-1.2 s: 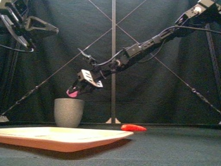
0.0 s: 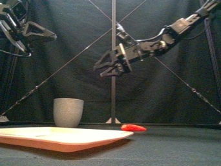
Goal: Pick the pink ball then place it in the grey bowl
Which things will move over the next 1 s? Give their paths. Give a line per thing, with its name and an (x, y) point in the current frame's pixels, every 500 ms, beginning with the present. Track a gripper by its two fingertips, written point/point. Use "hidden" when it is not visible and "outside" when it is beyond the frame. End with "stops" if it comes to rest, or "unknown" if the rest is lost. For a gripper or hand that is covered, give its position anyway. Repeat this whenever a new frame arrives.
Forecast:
left gripper: (56, 37)/(56, 38) (56, 40)/(55, 40) (52, 49)/(51, 50)
right gripper: (94, 68)/(101, 75) (140, 42)/(138, 57) (162, 46)/(157, 61)

